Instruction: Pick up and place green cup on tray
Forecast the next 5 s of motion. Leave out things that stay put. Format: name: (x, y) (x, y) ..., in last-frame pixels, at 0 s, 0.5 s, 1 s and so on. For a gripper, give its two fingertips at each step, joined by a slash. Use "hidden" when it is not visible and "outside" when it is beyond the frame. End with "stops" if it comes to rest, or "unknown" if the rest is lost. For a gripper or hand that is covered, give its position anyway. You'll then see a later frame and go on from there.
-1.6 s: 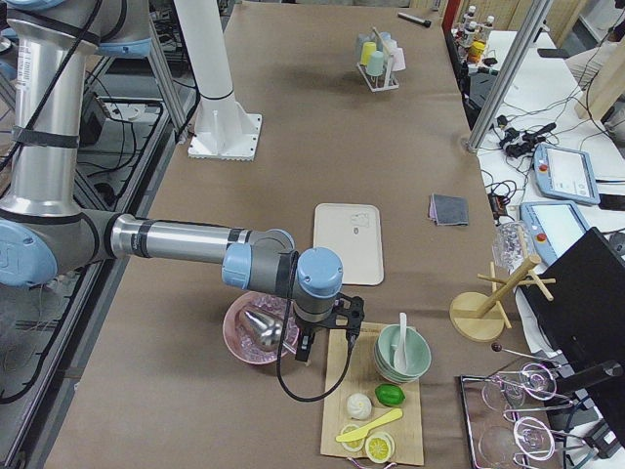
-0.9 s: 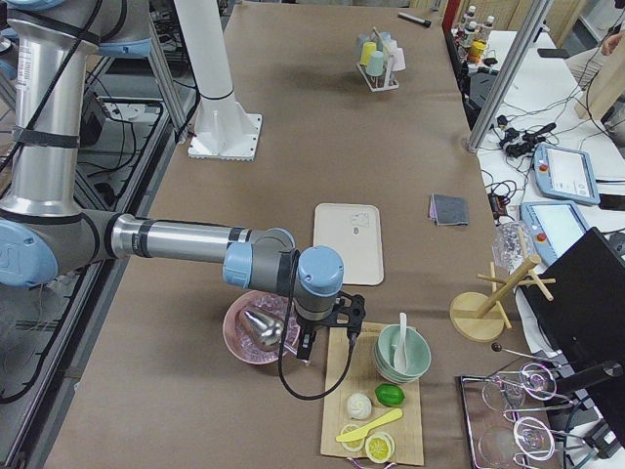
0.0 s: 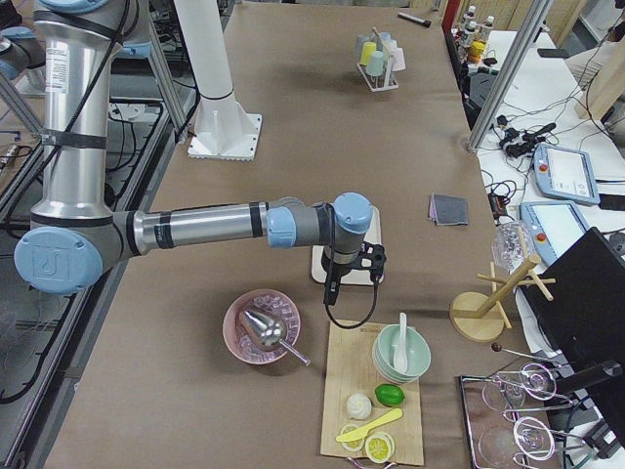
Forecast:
cream tray: (348, 243) (348, 243) (348, 243) (348, 243) (348, 243) (348, 243) (348, 243) (347, 245) (347, 246) (347, 241) (347, 230)
robot's left gripper: outside/(357, 0) outside outside outside outside/(364, 3) (371, 6)/(363, 16) (372, 26)/(354, 36) (367, 44)/(347, 50) (361, 57)/(343, 59) (360, 65)/(345, 61) (362, 69)/(349, 62)
robot's right gripper: (333, 270)/(329, 299) (339, 260)/(338, 286) (335, 269)/(336, 294) (339, 276)/(339, 300) (340, 279)/(340, 298) (342, 280)/(342, 295) (343, 281)/(343, 293) (343, 284)/(343, 292) (342, 288)/(342, 291) (341, 282)/(341, 284) (343, 272)/(343, 273)

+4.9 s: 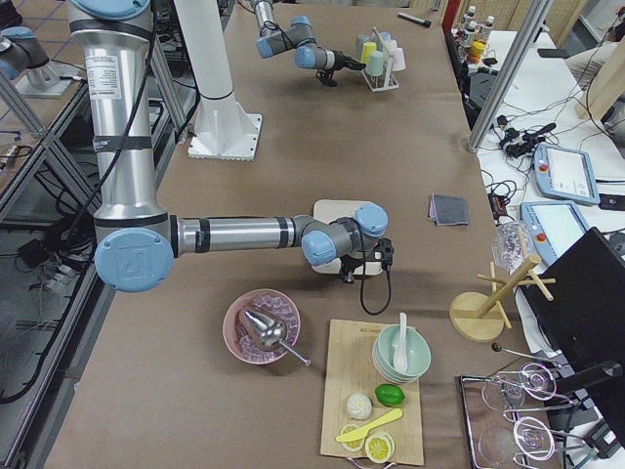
green cup: (375, 64) (375, 64) (375, 64) (375, 64) (375, 64) (378, 60) (380, 56) (385, 46) (391, 35) (392, 38) (385, 62)
cream tray: (347, 236) (346, 215) (346, 193) (344, 170) (336, 140) (337, 135) stops
robot's left gripper: (362, 67)/(349, 61) (364, 72)/(352, 63) (368, 73)/(357, 62) (374, 74)/(362, 64) (379, 73)/(367, 64) (381, 71)/(370, 61) (383, 67)/(374, 59) (392, 49)/(384, 42) (400, 29)/(392, 25) (401, 37)/(395, 39) (396, 56)/(387, 66)
robot's right gripper: (343, 274)/(343, 276) (341, 265)/(341, 267) (336, 249)/(335, 250) (342, 209)/(342, 211) (335, 171)/(335, 172) (329, 158)/(329, 159) (330, 152)/(330, 153) (329, 148)/(329, 149) (329, 146)/(327, 161) (338, 157)/(339, 178) (351, 181)/(356, 202)

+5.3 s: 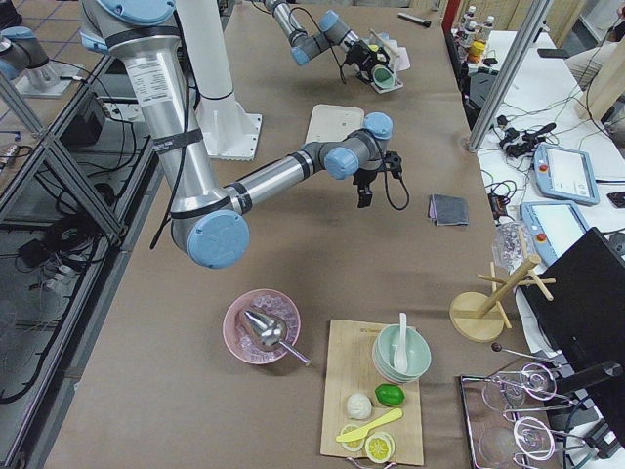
green cup: (382, 75) (370, 85) (358, 95) (346, 105) (338, 113) (340, 117) (339, 124) stops
robot's left gripper: (392, 73)/(381, 85) (373, 94)/(360, 103) (350, 113)/(336, 116) (343, 117)/(329, 119) (342, 124)/(329, 125) (343, 127)/(330, 129) (344, 127)/(330, 129) (345, 125)/(327, 128) (347, 119)/(328, 121) (367, 100)/(348, 105) (411, 68)/(395, 77)
robot's right gripper: (355, 186)/(360, 207) (347, 201)/(351, 223) (337, 212)/(338, 235) (332, 219)/(333, 243) (325, 226)/(325, 250) (324, 232)/(324, 256) (323, 235)/(322, 260) (320, 238)/(319, 262) (317, 241)/(316, 266) (318, 245)/(316, 269) (320, 247)/(317, 272)

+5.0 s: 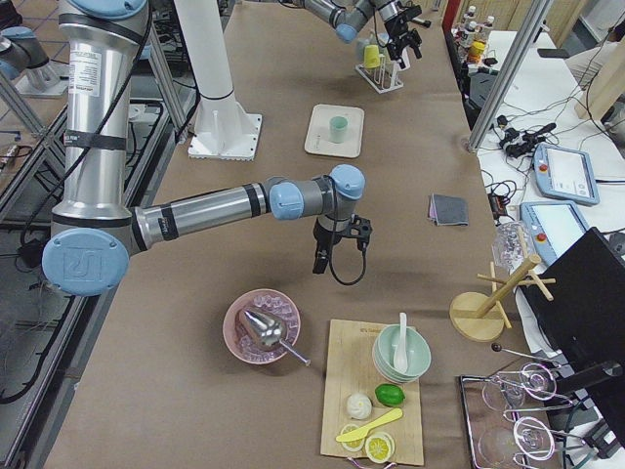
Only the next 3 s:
robot's left gripper: (411, 68)/(395, 77) (427, 26)/(419, 35) outside/(412, 8) outside outside outside outside
robot's right gripper: (320, 247)/(317, 272) (323, 256)/(317, 283) (322, 279)/(316, 309) (321, 290)/(313, 320) stops

